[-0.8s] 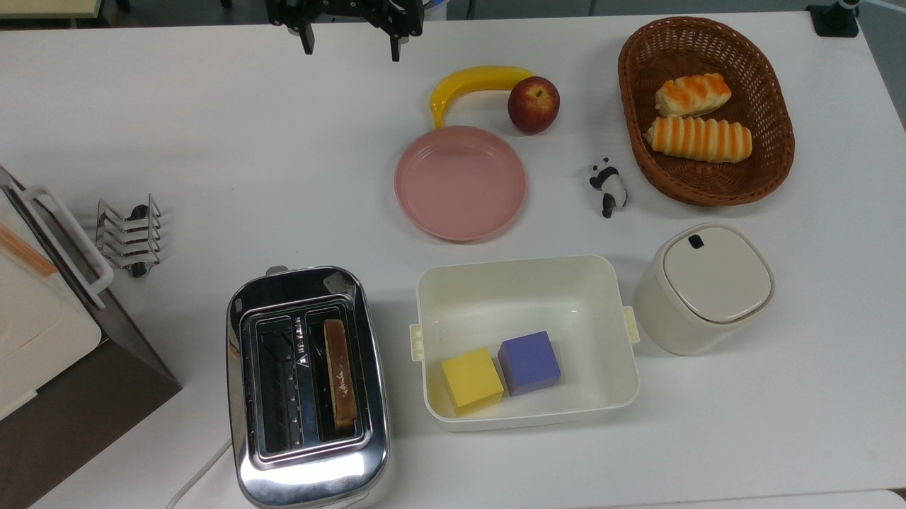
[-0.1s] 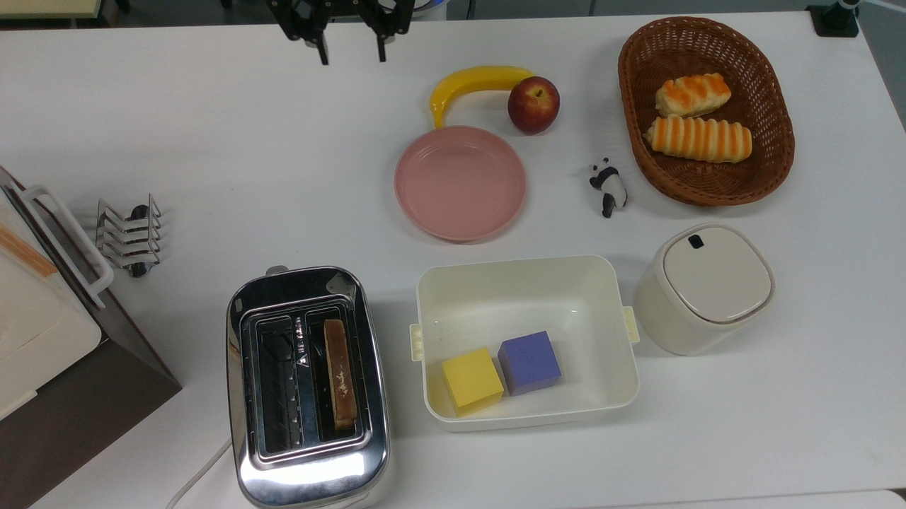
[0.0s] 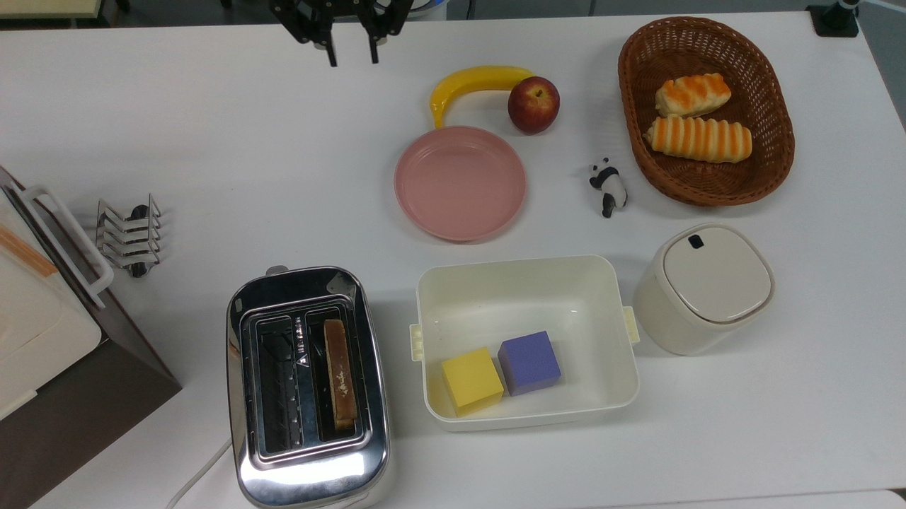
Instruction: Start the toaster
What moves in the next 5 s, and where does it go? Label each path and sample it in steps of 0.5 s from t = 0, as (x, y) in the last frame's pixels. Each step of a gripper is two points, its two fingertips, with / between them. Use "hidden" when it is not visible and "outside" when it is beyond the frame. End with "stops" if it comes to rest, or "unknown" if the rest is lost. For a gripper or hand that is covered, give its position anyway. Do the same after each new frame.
gripper: (335, 62)/(375, 59) (340, 75)/(341, 75) (295, 152)/(295, 152) (283, 228)/(284, 228) (283, 273)/(284, 273) (282, 293)/(283, 293) (280, 295)/(281, 295) (261, 270)/(262, 270) (296, 192)/(297, 192) (345, 123)/(346, 123) (342, 92)/(344, 92)

